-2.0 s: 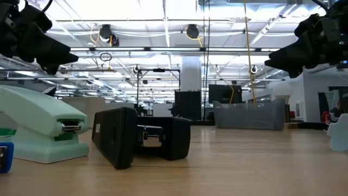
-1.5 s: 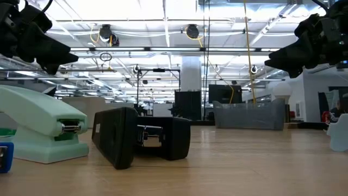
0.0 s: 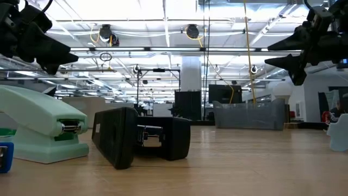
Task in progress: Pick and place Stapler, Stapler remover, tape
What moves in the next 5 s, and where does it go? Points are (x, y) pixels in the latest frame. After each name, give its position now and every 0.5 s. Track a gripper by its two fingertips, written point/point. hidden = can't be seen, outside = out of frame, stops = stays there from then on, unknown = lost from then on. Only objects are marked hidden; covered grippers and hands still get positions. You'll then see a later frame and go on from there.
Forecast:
robot's left gripper: (78, 58)/(72, 51) (83, 41)/(78, 30) (86, 12)/outside (120, 29)/(118, 17) (109, 49)/(102, 34) (109, 48)/(102, 32) (118, 51)/(108, 29) (123, 58)/(99, 38) (130, 88)/(92, 86) (134, 109)/(83, 107) (134, 131)/(85, 137)

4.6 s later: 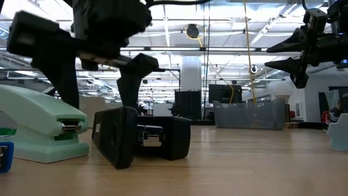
black stapler: (141, 136) (141, 136) (146, 136) (152, 136) (170, 134) (179, 134) (183, 134) (193, 134) (203, 132) (207, 127) (226, 66)
robot's left gripper: (132, 117)/(80, 117) (133, 136)/(84, 144) (141, 135)/(99, 142) (141, 135)/(102, 141) (143, 131)/(122, 139) (154, 127)/(128, 137) (165, 122)/(134, 135) (173, 132)/(144, 145) (174, 128)/(152, 139) (178, 117)/(163, 126) (194, 67)/(193, 74)
robot's right gripper: (266, 53)/(266, 65) (266, 53)/(266, 65) (266, 53)/(266, 65) (266, 53)/(266, 65) (266, 53)/(266, 65) (266, 53)/(266, 65) (266, 53)/(266, 65) (266, 53)/(266, 65) (265, 60)/(265, 71) (264, 52)/(263, 64) (264, 36)/(260, 50)

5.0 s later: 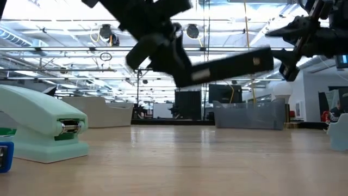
black stapler: (226, 66) (221, 40) (212, 39) (203, 40) (200, 41) (200, 39) (203, 35) (206, 33) (208, 34) stops
robot's left gripper: (194, 67)/(193, 74) (194, 41)/(196, 49) (188, 38)/(190, 48) (180, 33)/(180, 45) (179, 32)/(179, 44) (179, 29)/(179, 41) (183, 26)/(183, 38) (185, 25)/(185, 38) (187, 26)/(186, 38) stops
robot's right gripper: (264, 36)/(260, 50) (264, 5)/(255, 24) outside/(242, 20) (232, 9)/(227, 23) (218, 19)/(216, 33) (216, 24)/(214, 37) (216, 25)/(215, 39) (210, 26)/(208, 38) (212, 27)/(211, 38) (215, 28)/(215, 38) (218, 27)/(217, 38)

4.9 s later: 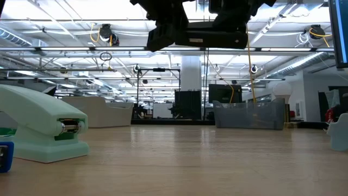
black stapler: (210, 35) (210, 36) (209, 36) (212, 40) (218, 48) (235, 72) (248, 94) (250, 106) (251, 113) (252, 114) (251, 117)
robot's left gripper: (189, 24)/(188, 38) (188, 24)/(188, 39) (181, 23)/(182, 38) (171, 23)/(174, 38) (159, 39)/(163, 52) (163, 67)/(173, 70) (165, 78)/(175, 77) stops
robot's right gripper: (217, 27)/(217, 38) (218, 28)/(217, 38) (217, 27)/(217, 37) (216, 30)/(215, 40) (227, 44)/(228, 51) (242, 71)/(244, 72) (250, 95)/(251, 95) (253, 106)/(254, 106) (255, 112)/(256, 111) stops

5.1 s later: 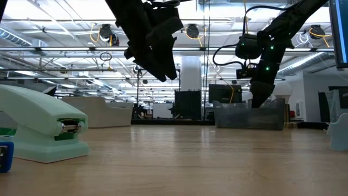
mint green stapler: (37, 124) (37, 124) (37, 124) (37, 124) (37, 124) (37, 124) (37, 124) (37, 124) (37, 124) (40, 123) (69, 103)
robot's left gripper: (166, 80)/(175, 79) (165, 80)/(175, 79) (165, 80)/(175, 79) (175, 78)/(185, 72) (154, 62)/(151, 59) (111, 29)/(81, 18) (61, 68)/(16, 60) (42, 90)/outside (32, 116)/outside (18, 116)/outside (58, 90)/(39, 85)
robot's right gripper: (253, 111)/(254, 109) (244, 87)/(245, 87) (255, 35)/(254, 42) (276, 31)/(274, 40) (271, 37)/(269, 47) (271, 37)/(269, 47) (271, 37)/(269, 47) (271, 37)/(269, 47) (271, 37)/(269, 47) (271, 37)/(269, 47) (270, 32)/(268, 42)

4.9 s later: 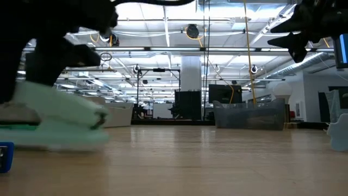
mint green stapler: (49, 117) (148, 50) (164, 53) (167, 55) (173, 51) (179, 47) (181, 47) (181, 49) (182, 52) (187, 56) (202, 66)
robot's left gripper: (35, 105)/(10, 101) (130, 53)/(126, 49) (146, 54)/(148, 52) (151, 55)/(155, 53) (162, 51)/(166, 48) (165, 49)/(170, 46) (167, 51)/(172, 49) (169, 52)/(174, 50) (169, 53)/(174, 51) (161, 51)/(169, 47) (140, 54)/(147, 52)
robot's right gripper: (270, 33)/(268, 44) outside/(259, 12) (239, 30)/(235, 36) (218, 33)/(214, 35) (205, 41)/(199, 40) (201, 32)/(193, 34) (198, 49)/(189, 48) (195, 49)/(188, 48) (195, 51)/(191, 50) (198, 53)/(195, 53) (216, 63)/(213, 63)

